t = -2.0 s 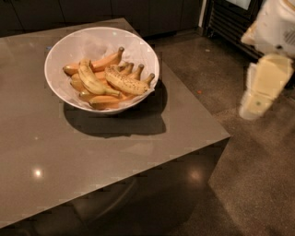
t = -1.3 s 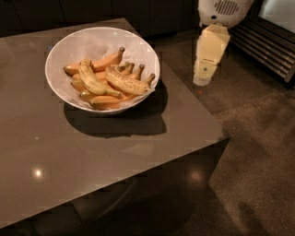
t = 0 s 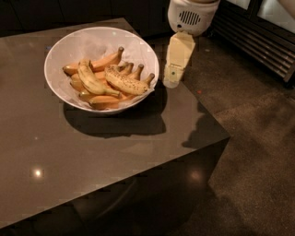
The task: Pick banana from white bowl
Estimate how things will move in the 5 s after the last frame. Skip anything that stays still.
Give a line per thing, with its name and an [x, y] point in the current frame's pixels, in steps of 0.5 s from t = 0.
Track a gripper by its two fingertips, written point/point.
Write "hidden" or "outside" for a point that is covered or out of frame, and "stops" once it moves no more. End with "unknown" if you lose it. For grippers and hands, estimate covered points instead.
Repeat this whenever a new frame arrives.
robot gripper with cream fingers: [170, 86]/[177, 30] [165, 85]/[171, 27] [161, 82]/[166, 24] [156, 79]/[161, 22] [152, 79]/[155, 26] [146, 81]/[149, 32] [143, 85]/[143, 38] [140, 85]/[139, 41] [137, 84]/[135, 41] [134, 87]/[131, 44] [131, 87]/[128, 45]

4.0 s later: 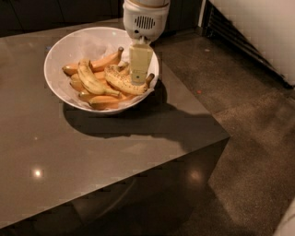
robot gripper with cream fingers: [137, 84]/[135, 41] [134, 87]/[131, 44] [131, 87]/[128, 45] [129, 87]/[126, 46] [129, 88]/[126, 48] [129, 90]/[127, 51] [130, 92]/[128, 54] [130, 94]/[130, 72] [130, 92]/[130, 76] [131, 91]/[131, 77] [134, 87]/[134, 73]

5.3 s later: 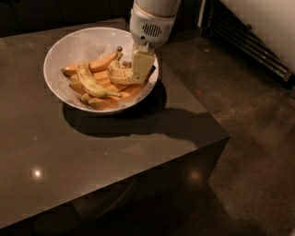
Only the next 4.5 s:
brown-spotted yellow banana: [125, 73] [129, 71] [127, 70] [127, 68] [126, 67] [122, 60] [124, 63] [132, 64] [136, 64] [140, 83]
robot gripper with cream fingers: [137, 83]/[136, 69] [140, 80]/[137, 66] [136, 78]/[133, 64] [132, 76]/[129, 61] [131, 76]/[127, 59] [126, 69]/[120, 51] [126, 75]/[121, 52] [134, 77]/[130, 52] [137, 78]/[134, 51] [140, 101]/[139, 71]

